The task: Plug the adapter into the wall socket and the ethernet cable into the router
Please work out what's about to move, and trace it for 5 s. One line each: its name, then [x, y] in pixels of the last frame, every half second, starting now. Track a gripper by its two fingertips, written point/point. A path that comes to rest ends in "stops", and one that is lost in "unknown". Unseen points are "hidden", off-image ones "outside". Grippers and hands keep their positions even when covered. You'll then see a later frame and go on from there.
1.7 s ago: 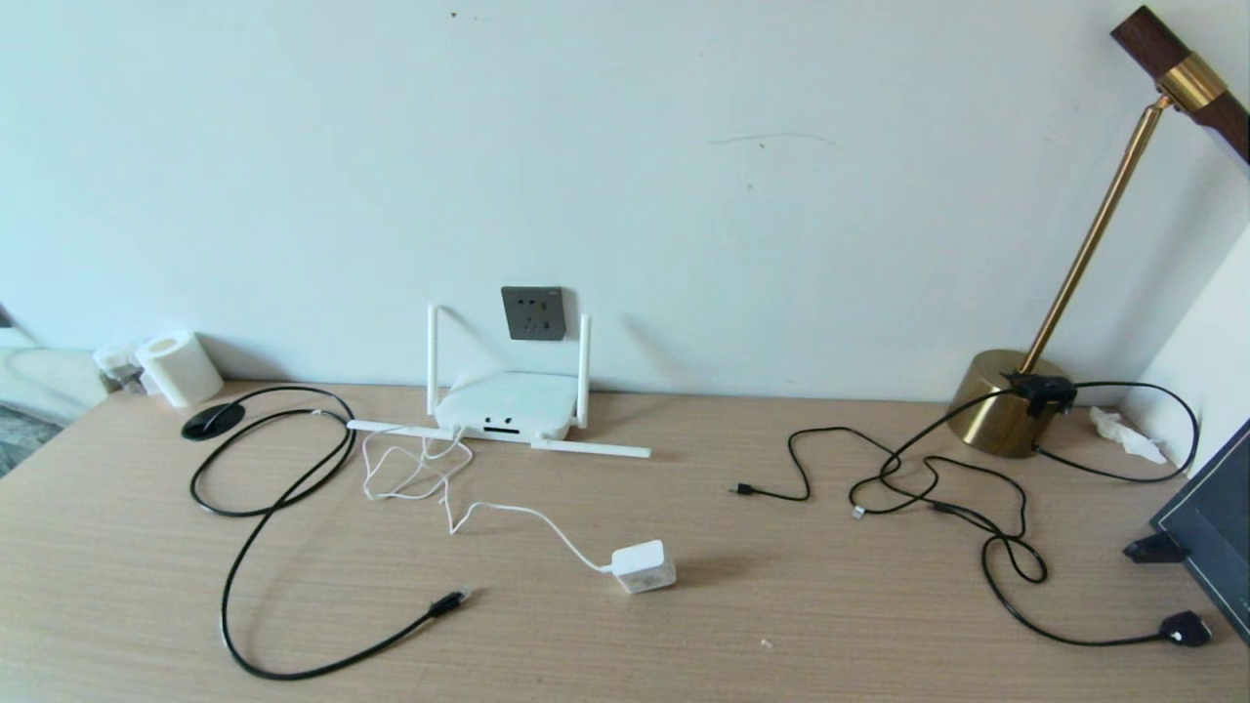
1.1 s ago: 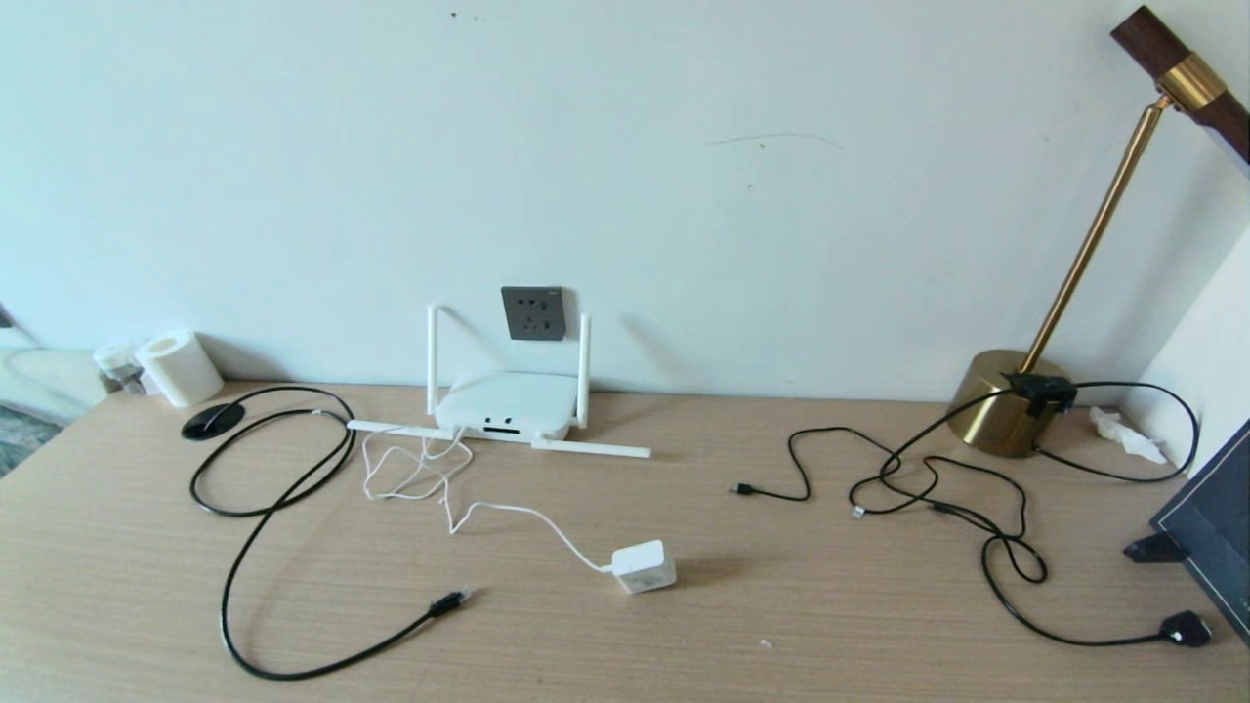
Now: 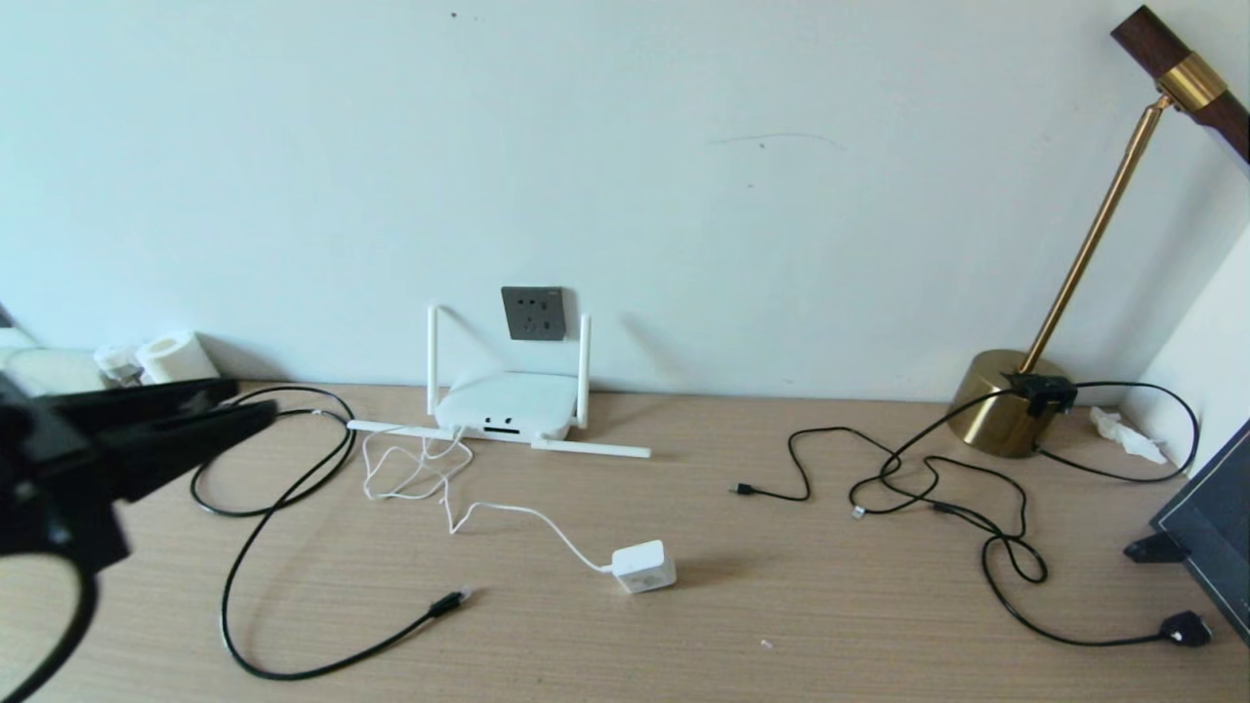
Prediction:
robot's left gripper: [221, 382]/[256, 401] [455, 420]/[484, 485] [551, 493]/[544, 588] [579, 519]/[561, 619] [627, 506]/[617, 596] [645, 531]/[638, 621] [656, 519]/[657, 606] [659, 528]/[660, 615] [659, 532]/[660, 620] [665, 535]/[668, 622] [670, 536]/[673, 624]

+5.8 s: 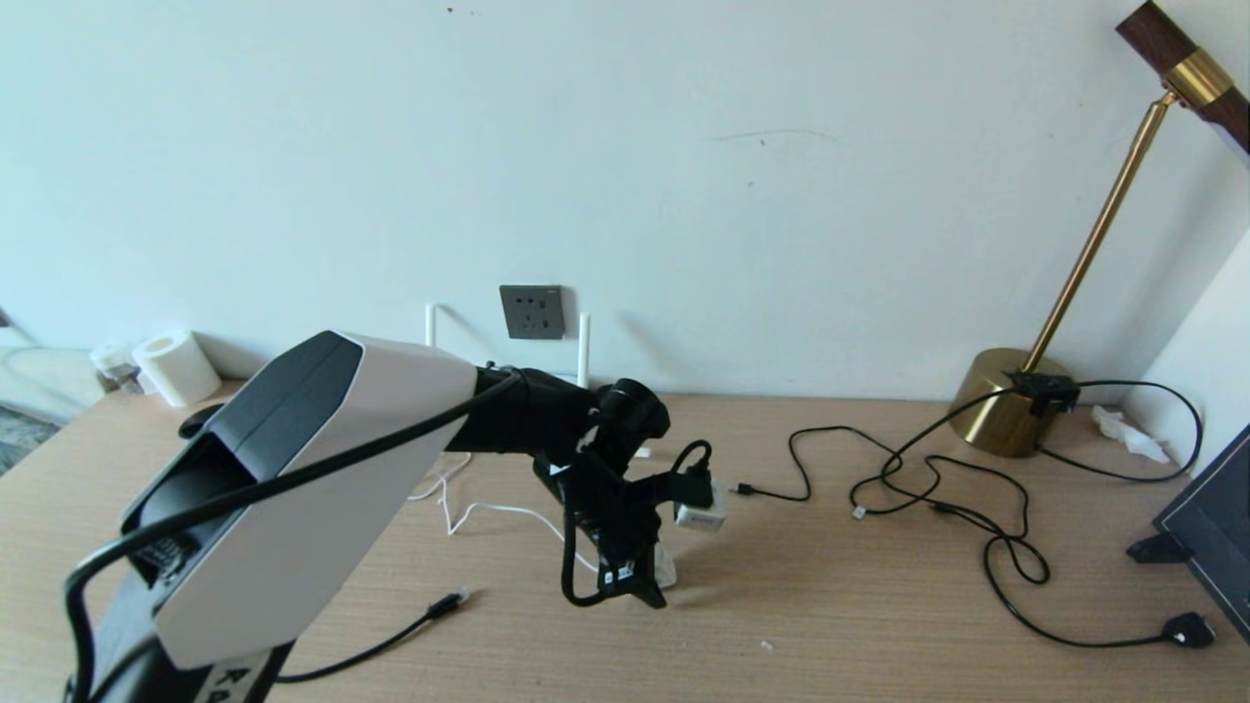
white power adapter: [643, 566] [642, 576] [641, 582] [641, 582] [641, 582] [603, 546] [564, 510] [373, 514] [311, 460] [314, 378] [357, 373]
robot's left gripper: [672, 561]/[673, 601] [669, 572]/[670, 599] [665, 574]/[666, 616] [665, 557]/[666, 629] [666, 565]/[666, 617] [664, 579]/[664, 605] [591, 497]/[593, 522] [377, 452]/[379, 474] [333, 406]/[334, 420] [349, 343]/[338, 331] [375, 358]/[376, 350]

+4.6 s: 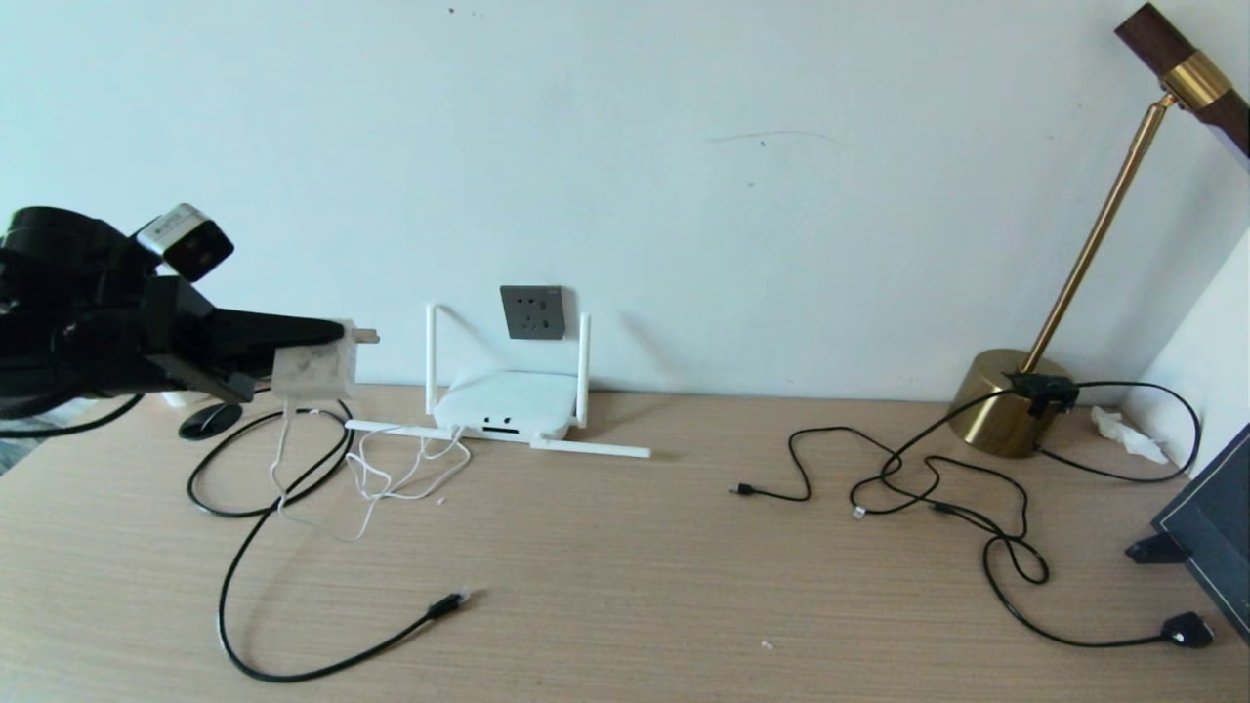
white power adapter: [314, 361] [384, 364] [480, 329] [479, 320] [483, 331] [486, 339] [486, 338] [495, 332] [502, 331] [506, 329] [509, 324]
robot's left gripper: [348, 343]/[336, 328] [388, 360]/[394, 353] [487, 311]/[506, 310] [475, 304]/[497, 306] [485, 323]/[506, 327] [485, 326]/[507, 330] [486, 328]/[507, 331] [495, 314]/[515, 317] [504, 320]/[524, 323] [508, 317]/[528, 320] [511, 311]/[530, 314]

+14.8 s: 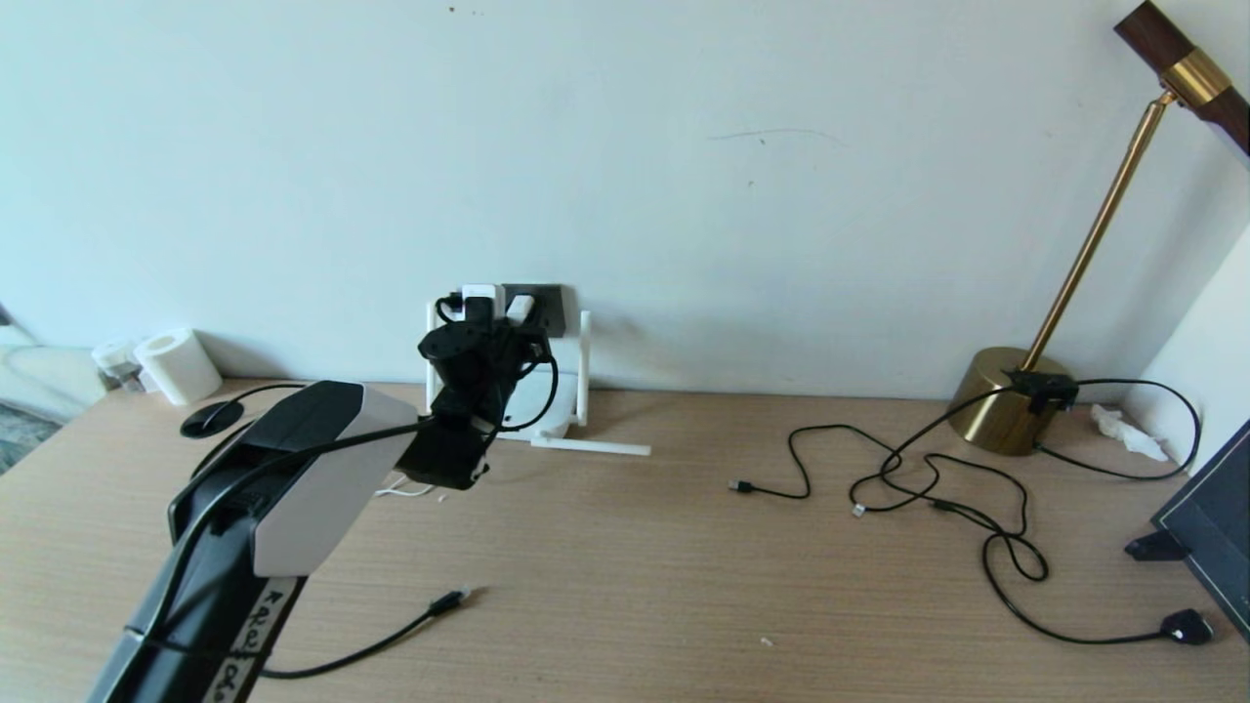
white power adapter: [520, 314] [521, 314] [528, 329] [539, 352] [549, 374] [553, 375] [555, 377] [562, 386] [572, 392] [582, 397] [584, 398]
white router with antennas: [508, 402] [508, 402] [508, 402] [508, 402] [508, 402] [508, 402] [506, 402] [498, 402] [485, 399] [473, 397] [464, 400]
robot's left gripper: [523, 304]/[542, 305] [524, 306]/[543, 308] [523, 307]/[547, 310] [509, 301]/[558, 305] [515, 355]/[573, 365] [535, 361]/[597, 374] [534, 373]/[597, 385] [548, 377]/[581, 384] [559, 375]/[564, 376] [547, 371]/[553, 372] [529, 370]/[550, 373]

